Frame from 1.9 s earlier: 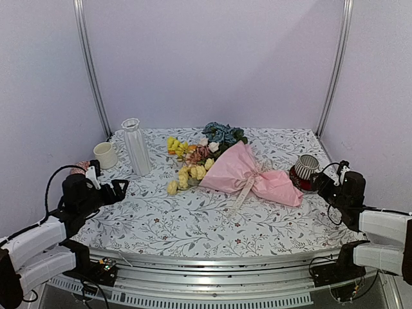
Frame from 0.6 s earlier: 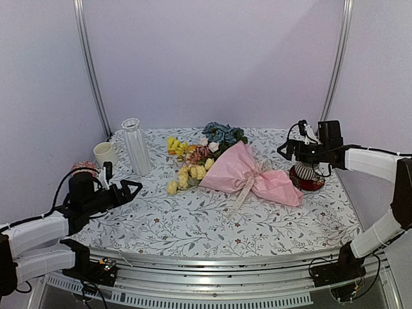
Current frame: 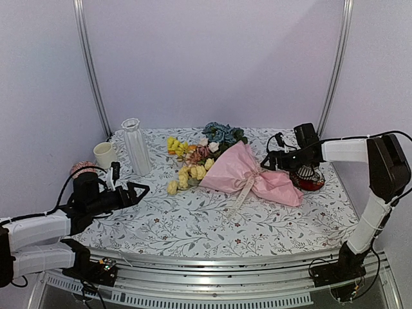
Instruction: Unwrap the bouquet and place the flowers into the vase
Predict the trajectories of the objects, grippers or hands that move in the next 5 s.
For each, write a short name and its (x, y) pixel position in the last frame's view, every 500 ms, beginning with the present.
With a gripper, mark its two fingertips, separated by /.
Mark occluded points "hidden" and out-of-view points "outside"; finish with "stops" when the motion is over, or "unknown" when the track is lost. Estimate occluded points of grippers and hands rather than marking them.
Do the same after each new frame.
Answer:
flower bouquet in pink wrapping: (230, 167) (229, 168) (222, 174) (215, 179) stops
cream ribbon: (251, 181) (248, 183) (232, 191) (221, 197) (222, 196) (222, 196) (222, 196) (222, 196) (222, 195) stops
robot's left gripper: (137, 193)/(149, 188) (136, 192)/(149, 188) (142, 195)/(155, 192) (171, 195)/(184, 199) (191, 211)/(204, 217) (195, 215)/(207, 221) (197, 214)/(203, 217) (198, 212)/(198, 212) (197, 208)/(197, 208) (196, 203)/(196, 203) (195, 199)/(195, 199)
robot's right gripper: (262, 165)/(278, 166) (260, 170)/(273, 174) (243, 196)/(253, 199) (249, 185)/(261, 186) (262, 173)/(279, 171) (268, 175)/(287, 173) (260, 195)/(279, 191) (260, 192)/(273, 190) (265, 190)/(266, 190) (277, 172)/(278, 172) (287, 157)/(287, 157)

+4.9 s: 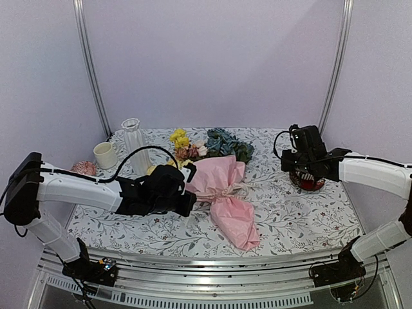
cream ribbon: (223, 193) (227, 191) (226, 192) (227, 192) (228, 192) (228, 191) (229, 190) (230, 188) stops
robot's left gripper: (195, 200)/(195, 200) (194, 199)/(194, 199) (191, 194)/(191, 194) (188, 190)/(188, 190) (183, 186)/(183, 186) (180, 183)/(180, 183) (175, 180)/(175, 180) (168, 174)/(168, 174) (162, 168)/(162, 168) (161, 167)/(161, 167) (152, 161)/(152, 161)
robot's right gripper: (285, 158)/(286, 158) (294, 153)/(295, 153) (298, 151)/(298, 151) (303, 151)/(303, 151) (308, 148)/(308, 148) (310, 147)/(311, 147) (313, 146)/(313, 146) (319, 136)/(319, 136) (321, 133)/(322, 134) (320, 135)/(321, 135) (322, 137)/(322, 137)

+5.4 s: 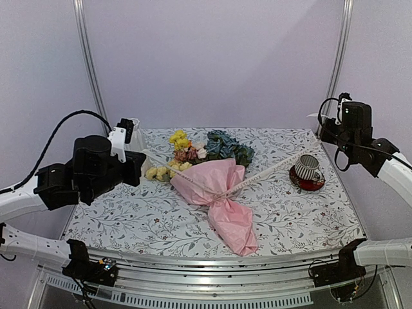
cream ribbon: (229, 184) (228, 189) (229, 191) (225, 193) (221, 199) (220, 204) stops
robot's left gripper: (145, 156)/(145, 156) (135, 150)/(135, 150) (133, 150)/(133, 150) (118, 152)/(139, 154) (77, 146)/(96, 137) (120, 150)/(139, 153) (167, 176)/(186, 185) (176, 188)/(194, 196) (184, 191)/(199, 198) stops
robot's right gripper: (329, 124)/(329, 125) (337, 119)/(337, 119) (336, 120)/(336, 120) (321, 123)/(339, 129) (308, 122)/(331, 126) (281, 142)/(295, 138) (250, 173)/(260, 165) (236, 188)/(245, 179) (225, 189)/(229, 184) (219, 200)/(221, 195) (223, 201)/(224, 200)

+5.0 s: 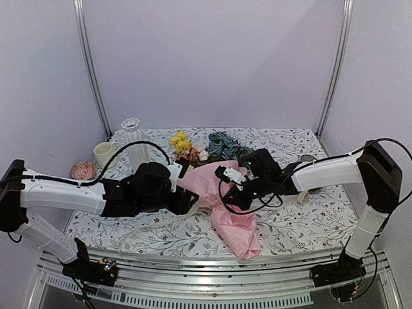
robot's left gripper: (184, 191)/(198, 197) (184, 190)/(198, 197) (184, 190)/(198, 197) (184, 190)/(198, 197) (184, 190)/(198, 196) (183, 190)/(198, 197) (186, 191)/(201, 198) (191, 194)/(206, 203) stops
robot's right gripper: (223, 201)/(223, 200) (224, 192)/(227, 188) (221, 206)/(225, 200) (224, 201)/(225, 200) (226, 197)/(227, 196) (234, 198)/(236, 196) (225, 200)/(229, 195) (227, 205)/(228, 205) (230, 205)/(234, 199) (223, 207)/(227, 201) (227, 204)/(227, 204)

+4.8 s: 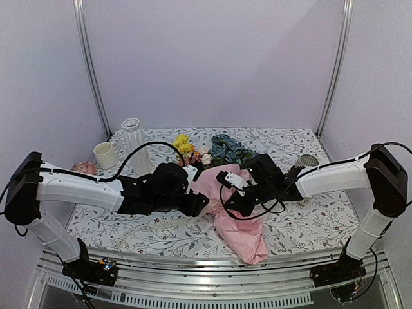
robot's left gripper: (192, 192)/(208, 200) (191, 193)/(207, 201) (191, 193)/(207, 201) (191, 192)/(206, 201) (194, 193)/(210, 203) (207, 198)/(223, 211) (215, 203)/(230, 218) (217, 197)/(231, 209) (218, 195)/(231, 206) (216, 190)/(228, 198) (208, 182)/(219, 189)
robot's right gripper: (225, 207)/(225, 206) (233, 199)/(233, 198) (245, 191)/(246, 191) (255, 191)/(259, 189) (235, 203)/(243, 194) (240, 221)/(249, 210) (240, 206)/(251, 197) (238, 196)/(249, 190) (237, 192)/(247, 186) (243, 181)/(251, 177) (260, 179)/(266, 177)

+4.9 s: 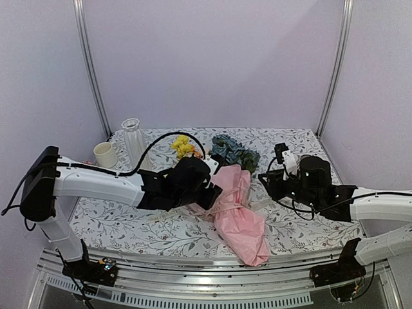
robot's left gripper: (209, 183)/(220, 190) (214, 186)/(225, 194) (219, 188)/(230, 197) (219, 189)/(229, 198) (221, 184)/(233, 195) (220, 180)/(232, 190) (208, 177)/(222, 185) (203, 177)/(217, 185) (205, 179)/(221, 189) (214, 179)/(228, 188) (228, 178)/(238, 185)
robot's right gripper: (259, 176)/(266, 174) (248, 191)/(269, 188) (252, 189)/(265, 189) (249, 197)/(258, 199) (244, 197)/(254, 198) (242, 194)/(253, 191) (239, 197)/(247, 193) (235, 192)/(239, 190) (232, 169)/(233, 169) (227, 164)/(228, 163) (225, 166)/(226, 165)

